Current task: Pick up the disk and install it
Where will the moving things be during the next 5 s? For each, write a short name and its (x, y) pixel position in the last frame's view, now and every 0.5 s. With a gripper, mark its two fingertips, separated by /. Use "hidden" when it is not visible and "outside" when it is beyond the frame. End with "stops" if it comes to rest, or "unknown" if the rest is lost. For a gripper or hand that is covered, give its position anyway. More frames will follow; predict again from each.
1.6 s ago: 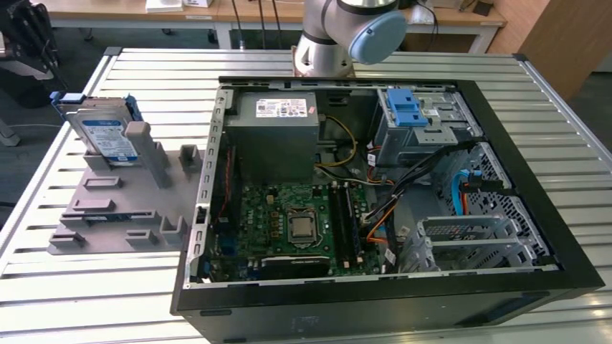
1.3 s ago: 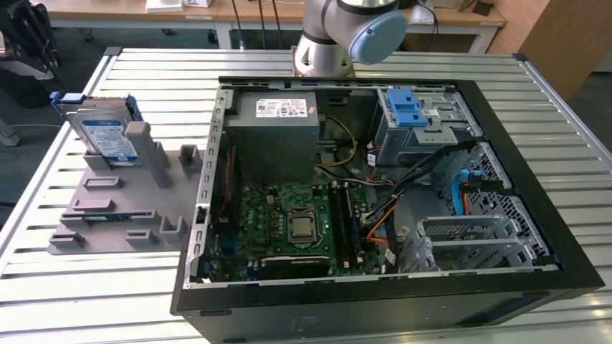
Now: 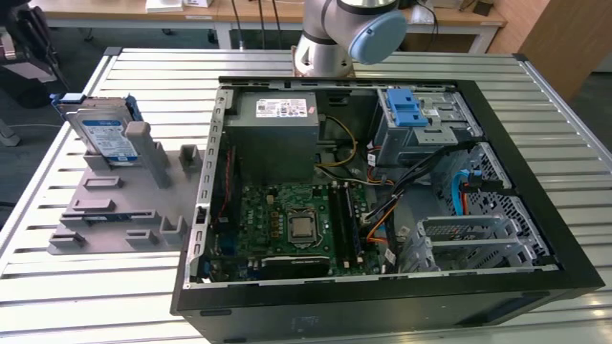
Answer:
gripper: (62, 93)/(62, 94) (63, 95)/(63, 95) (64, 96)/(64, 96) (64, 95)/(64, 96) (67, 91)/(62, 101) (71, 88)/(62, 104) (74, 88)/(65, 107) (77, 91)/(67, 110) (78, 92)/(68, 111) (81, 95)/(69, 117) (82, 99)/(71, 121)

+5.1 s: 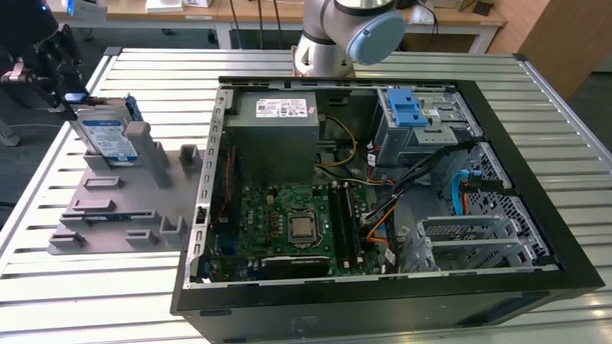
gripper: (83, 99)/(71, 121) (83, 100)/(72, 122) (85, 104)/(74, 125) (85, 104)/(75, 126) (86, 105)/(75, 127) (87, 106)/(76, 128) (88, 108)/(77, 129) (88, 110)/(78, 128) stops

